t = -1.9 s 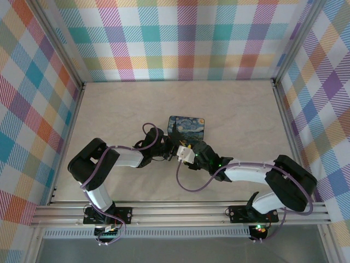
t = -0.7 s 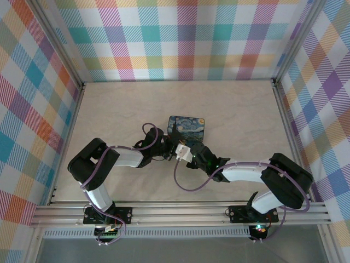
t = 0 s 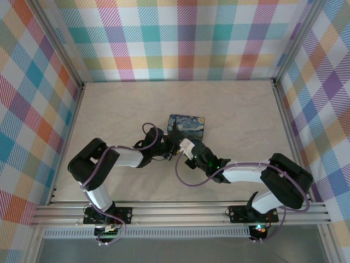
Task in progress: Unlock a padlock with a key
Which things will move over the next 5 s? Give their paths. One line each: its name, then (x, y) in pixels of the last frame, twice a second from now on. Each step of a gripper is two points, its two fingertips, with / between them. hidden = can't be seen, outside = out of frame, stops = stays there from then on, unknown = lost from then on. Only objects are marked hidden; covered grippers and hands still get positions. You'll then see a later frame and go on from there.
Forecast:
robot's left gripper: (183, 144)/(184, 143) (183, 144)/(184, 142) (179, 144)/(182, 138) (165, 140)/(170, 132) (162, 140)/(168, 133) (161, 140)/(167, 133) (161, 140)/(167, 132) (160, 140)/(167, 132) (157, 140)/(165, 129) (162, 132)/(172, 123) (165, 135)/(174, 128)
robot's right gripper: (187, 147)/(188, 147) (187, 147)/(187, 147) (187, 147)/(187, 146) (188, 148)/(188, 148) (189, 149)/(189, 149) (192, 151)/(192, 151) (190, 155)/(191, 155) (190, 156)/(191, 156) (192, 152)/(196, 154) (195, 145)/(204, 147) (190, 142)/(199, 144)

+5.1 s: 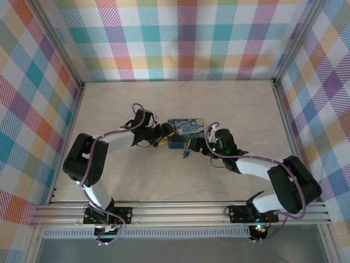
robot's left gripper: (165, 137)/(173, 131) (165, 139)/(172, 135) (163, 141)/(170, 136) (163, 133)/(171, 128) (171, 128)/(178, 124) (174, 131)/(182, 127) stops
robot's right gripper: (190, 140)/(199, 142) (191, 138)/(199, 139) (189, 136)/(198, 137) (191, 139)/(198, 139) (188, 143)/(195, 142) (184, 144)/(191, 143) (181, 143)/(187, 142) (182, 144)/(187, 143) (183, 145)/(187, 145) (185, 147)/(187, 146) (186, 147)/(187, 147)

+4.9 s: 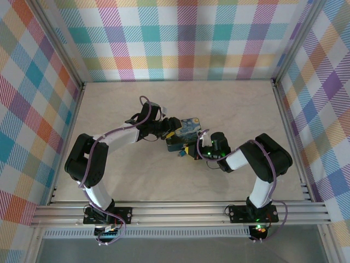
small blue padlock: (183, 152) (184, 152) (185, 151) (186, 150) (189, 147) (194, 157) (199, 167) (200, 173) (198, 177) (196, 177) (194, 177)
small silver key: (179, 156) (180, 155) (182, 154) (183, 153) (185, 151) (190, 160) (196, 170) (197, 178) (195, 182) (194, 182) (192, 181)
robot's left gripper: (174, 130)/(182, 125) (174, 130)/(182, 125) (174, 130)/(182, 125) (174, 130)/(181, 126) (173, 130)/(181, 125) (163, 126)/(174, 120) (143, 120)/(159, 115) (136, 125)/(153, 119) stops
robot's right gripper: (186, 147)/(187, 147) (187, 147)/(188, 147) (189, 146)/(189, 146) (191, 144)/(191, 144) (193, 143)/(193, 143) (199, 144)/(199, 144) (205, 158)/(205, 158) (202, 171)/(203, 171) (200, 171)/(200, 171) (196, 170)/(197, 170) (195, 170)/(196, 170)

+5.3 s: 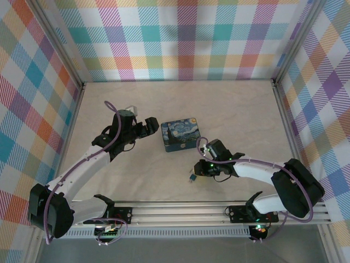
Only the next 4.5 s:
robot's left gripper: (136, 126)/(153, 121) (134, 126)/(152, 121) (124, 121)/(142, 116) (105, 124)/(126, 118) (97, 129)/(119, 123) (106, 127)/(128, 124) (105, 127)/(126, 124) (104, 128)/(124, 126) (108, 134)/(127, 132) (107, 128)/(126, 126)
robot's right gripper: (195, 170)/(197, 170) (196, 165)/(202, 164) (205, 142)/(217, 140) (223, 136)/(244, 134) (236, 137)/(257, 138) (238, 134)/(257, 136) (235, 130)/(253, 131) (235, 123)/(253, 123) stops

